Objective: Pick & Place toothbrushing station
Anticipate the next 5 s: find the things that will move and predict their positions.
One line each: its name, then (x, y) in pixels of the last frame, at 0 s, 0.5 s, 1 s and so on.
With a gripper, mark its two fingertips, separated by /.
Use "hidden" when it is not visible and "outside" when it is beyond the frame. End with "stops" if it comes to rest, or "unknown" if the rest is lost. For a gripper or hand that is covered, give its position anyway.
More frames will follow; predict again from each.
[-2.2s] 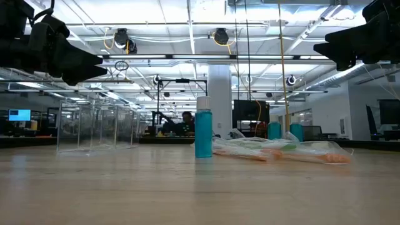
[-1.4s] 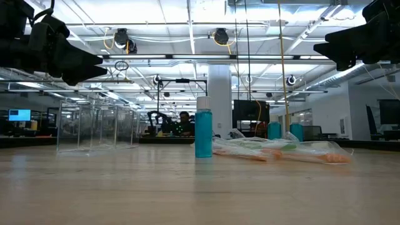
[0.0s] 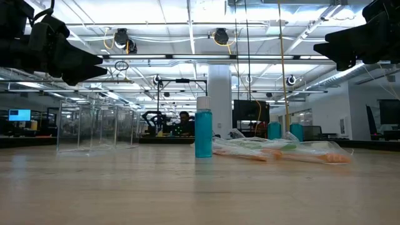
robot's right gripper: (328, 47)/(317, 55) (328, 48)/(317, 55) (328, 48)/(317, 55) (328, 48)/(317, 55) (328, 48)/(317, 55) (328, 48)/(317, 55) (328, 48)/(317, 55) (327, 36)/(317, 49) (327, 35)/(316, 47) (322, 42)/(308, 57) (310, 76)/(301, 81)

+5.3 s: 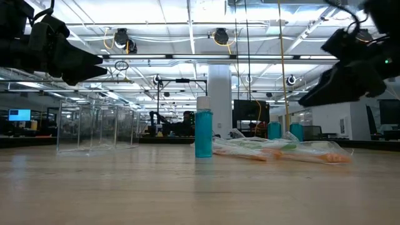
wrapped green toothbrush: (262, 143) (262, 143) (262, 143) (262, 143) (262, 143) (262, 143) (262, 141) (262, 130) (257, 109) (243, 75) (228, 40)
robot's left gripper: (108, 73)/(104, 64) (108, 73)/(104, 63) (108, 73)/(104, 63) (108, 73)/(104, 63) (108, 73)/(103, 64) (108, 73)/(103, 63) (108, 73)/(103, 63) (108, 73)/(103, 63) (108, 73)/(103, 63) (108, 73)/(103, 63) (109, 65)/(105, 55)
robot's right gripper: (304, 106)/(301, 103) (269, 128)/(267, 127) (255, 129)/(262, 129) (270, 136)/(273, 134) (286, 155)/(289, 151) (289, 157)/(291, 154) (289, 156)/(291, 155) (286, 141)/(286, 141) (273, 116)/(274, 116) (251, 84)/(251, 85) (244, 52)/(244, 53)

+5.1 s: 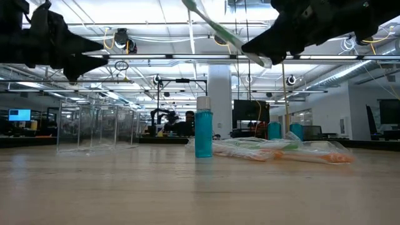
wrapped green toothbrush: (226, 33) (222, 34) (218, 35) (215, 35) (215, 34) (215, 34) (214, 34) (193, 34) (159, 50) (130, 65) (119, 76)
robot's left gripper: (109, 62)/(105, 47) (109, 58)/(105, 38) (120, 36)/(110, 16) (163, 20)/(157, 1) (193, 3)/outside (192, 1)/outside (192, 1)/outside outside (141, 9)/(141, 8) (125, 34)/(125, 34) (114, 48)/(114, 47)
robot's right gripper: (244, 50)/(243, 51) (243, 53)/(242, 53) (236, 52)/(236, 52) (230, 56)/(230, 57) (231, 55)/(231, 56) (231, 55)/(231, 56) (231, 54)/(230, 57) (232, 37)/(230, 47) (236, 28)/(233, 40) (237, 33)/(234, 44) (237, 34)/(234, 45)

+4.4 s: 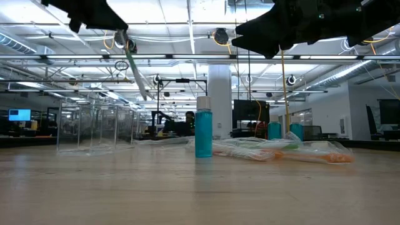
wrapped green toothbrush: (132, 64) (119, 71) (116, 96) (125, 105) (128, 107) (125, 108) (126, 112) (127, 115) stops
robot's left gripper: (127, 29)/(128, 29) (115, 40)/(115, 40) (119, 68)/(119, 68) (129, 77)/(130, 76) (129, 80)/(131, 79) (124, 80)/(134, 77) (123, 54)/(132, 49) (122, 48)/(131, 41) (122, 48)/(131, 41) (124, 52)/(133, 46) (124, 52)/(133, 46)
robot's right gripper: (237, 33)/(234, 44) (237, 34)/(234, 45) (237, 34)/(234, 44) (237, 34)/(234, 45) (237, 34)/(234, 45) (237, 34)/(234, 45) (239, 42)/(235, 51) (261, 114)/(261, 111) (260, 147)/(260, 143) (263, 152)/(262, 149) (263, 151)/(263, 150)

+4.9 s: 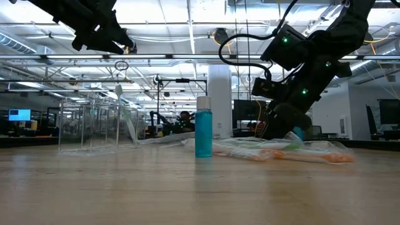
wrapped green toothbrush: (248, 141) (244, 130) (263, 119) (282, 109) (287, 101) (281, 95) (275, 60) (273, 47) (261, 51) (247, 48) (237, 42)
robot's left gripper: (124, 52)/(133, 46) (124, 52)/(133, 46) (124, 52)/(133, 46) (124, 52)/(133, 46) (124, 52)/(133, 46) (124, 52)/(133, 45) (124, 52)/(134, 45) (152, 43)/(158, 34) (184, 28)/(189, 16) (192, 23)/(196, 8) (195, 20)/(199, 2)
robot's right gripper: (263, 152)/(263, 151) (261, 131)/(261, 131) (281, 113)/(281, 112) (301, 102)/(301, 102) (307, 101)/(307, 101) (307, 100)/(307, 100) (294, 66)/(293, 67) (291, 63)/(290, 64) (280, 73)/(280, 74) (266, 67)/(265, 68) (252, 64)/(251, 64)

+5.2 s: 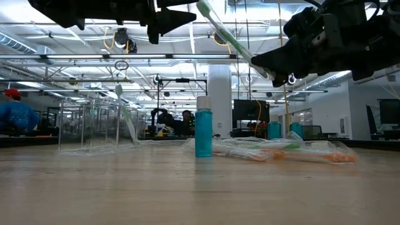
wrapped green toothbrush: (234, 41) (234, 41) (234, 42) (234, 43) (234, 44) (234, 44) (222, 43) (205, 42) (189, 41) (140, 61) (122, 74)
robot's left gripper: (196, 15)/outside (205, 24)/(212, 6) (205, 20)/(211, 4) (206, 17)/(210, 7) (206, 16)/(209, 8) (206, 16)/(209, 8) (207, 13)/(209, 10) (207, 14)/(208, 12) (169, 11)/(170, 9) (125, 33)/(126, 31) (114, 44)/(115, 43)
robot's right gripper: (252, 64)/(251, 65) (252, 65)/(251, 65) (252, 65)/(251, 66) (252, 65)/(251, 66) (252, 65)/(251, 66) (252, 66)/(251, 66) (252, 66)/(251, 67) (256, 50)/(250, 60) (279, 28)/(268, 44) (276, 38)/(268, 52) (276, 39)/(268, 53)

